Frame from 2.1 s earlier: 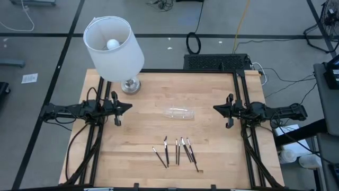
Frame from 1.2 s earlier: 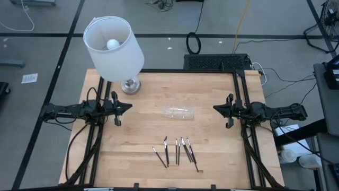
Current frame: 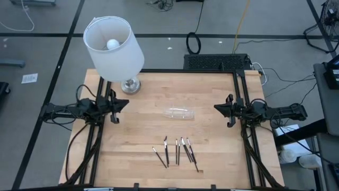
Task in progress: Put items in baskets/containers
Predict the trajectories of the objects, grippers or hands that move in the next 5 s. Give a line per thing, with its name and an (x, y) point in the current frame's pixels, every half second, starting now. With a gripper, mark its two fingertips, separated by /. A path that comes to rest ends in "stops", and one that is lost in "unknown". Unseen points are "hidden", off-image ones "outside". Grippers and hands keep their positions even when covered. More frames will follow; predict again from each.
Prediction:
thin black paintbrush: (192, 151) (192, 151) (192, 151) (192, 151) (192, 151) (192, 151) (192, 151) (192, 151) (191, 150) hidden (190, 133)
robot's left gripper: (129, 101)/(130, 102) (136, 110)/(136, 111) (139, 112)/(139, 113) (139, 113)/(139, 114) (139, 113)/(139, 114) (139, 114)/(139, 115) (139, 117)/(139, 118) stops
robot's right gripper: (214, 107)/(214, 107) (214, 105)/(214, 105) (207, 116)/(207, 116) (189, 133)/(189, 133) (184, 137)/(184, 137) (187, 144)/(190, 139) (186, 144)/(190, 139) (187, 144)/(191, 139) (189, 137)/(190, 136) (183, 134)/(183, 133) (180, 132)/(180, 132)

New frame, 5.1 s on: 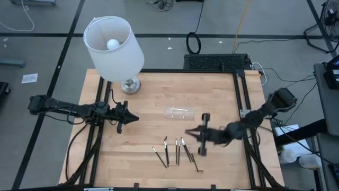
thin black paintbrush: (190, 133) (188, 111) (187, 105) (187, 106) stops
robot's right gripper: (186, 129)/(186, 129) (185, 97)/(185, 97) (183, 96)/(183, 96) (182, 98)/(182, 98) (181, 100)/(181, 100) (180, 101)/(182, 99) (177, 120)/(178, 116) (183, 147)/(184, 147) (182, 152)/(182, 152) (182, 153)/(182, 153) (194, 165)/(194, 165)

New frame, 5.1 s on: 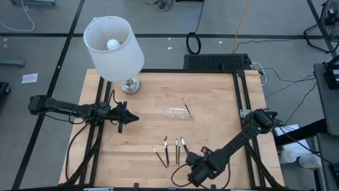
thin black paintbrush: (194, 160) (194, 160) (194, 160) (194, 160) hidden hidden (179, 135) (178, 129) (177, 124) (175, 127) (174, 131)
robot's left gripper: (139, 118)/(138, 119) (139, 118)/(138, 119) (139, 118)/(138, 119) (139, 118)/(138, 119) (139, 118)/(138, 119) (139, 119)/(138, 120) (136, 126)/(136, 127) (137, 123)/(136, 124) (137, 111)/(137, 112) (151, 119)/(151, 121) (165, 127)/(163, 134)
robot's right gripper: (194, 166)/(194, 165) (192, 166)/(196, 161) (196, 164)/(199, 158) (200, 155)/(201, 152) (199, 153)/(199, 153) (198, 143)/(198, 143) (175, 135)/(175, 135) (171, 129)/(171, 129) (178, 121)/(178, 121) (176, 128)/(176, 128) (173, 130)/(173, 130)

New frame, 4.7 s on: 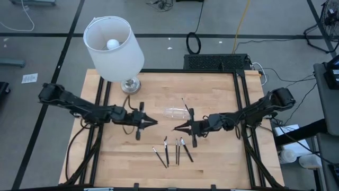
thin black paintbrush: (174, 129) (173, 132) (173, 132) (170, 133) (168, 133) (167, 134) (164, 131) (157, 123) (149, 116) (153, 112) (159, 108)
robot's left gripper: (158, 122)/(158, 123) (167, 128)/(165, 139) (167, 127)/(165, 137) (169, 126)/(168, 137) (170, 129)/(168, 139) (169, 135)/(168, 136) (164, 136)/(164, 136) (152, 121)/(152, 121) (144, 111)/(144, 112) (154, 111)/(154, 111) (159, 104)/(159, 105)
robot's right gripper: (175, 127)/(175, 127) (173, 130)/(173, 130) (173, 131)/(173, 131) (170, 132)/(170, 132) (167, 131)/(167, 131) (168, 132)/(168, 132) (168, 131)/(168, 129) (170, 133)/(170, 127) (179, 131)/(179, 127) (184, 129)/(183, 126) (183, 128)/(183, 125)

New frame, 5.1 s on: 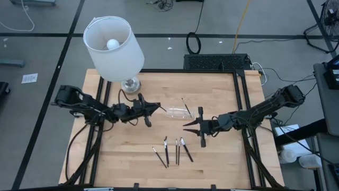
thin black paintbrush: (160, 107) (166, 106) (167, 105) (167, 106) (168, 106) (170, 108) stops
robot's left gripper: (160, 104)/(161, 105) (167, 104)/(167, 104) (167, 102)/(168, 103) (167, 103)/(168, 103) (167, 103)/(168, 104) (171, 104)/(171, 105) (168, 101)/(170, 104) (162, 98)/(166, 104) (150, 109)/(150, 110) (142, 118)/(142, 119) (141, 125)/(141, 126)
robot's right gripper: (183, 128)/(183, 125) (182, 129)/(182, 126) (181, 129)/(181, 126) (181, 129)/(181, 126) (181, 128)/(181, 125) (181, 128)/(181, 125) (181, 128)/(181, 125) (181, 128)/(181, 126) (182, 128)/(182, 126) (182, 128)/(182, 126) (182, 145)/(182, 145)

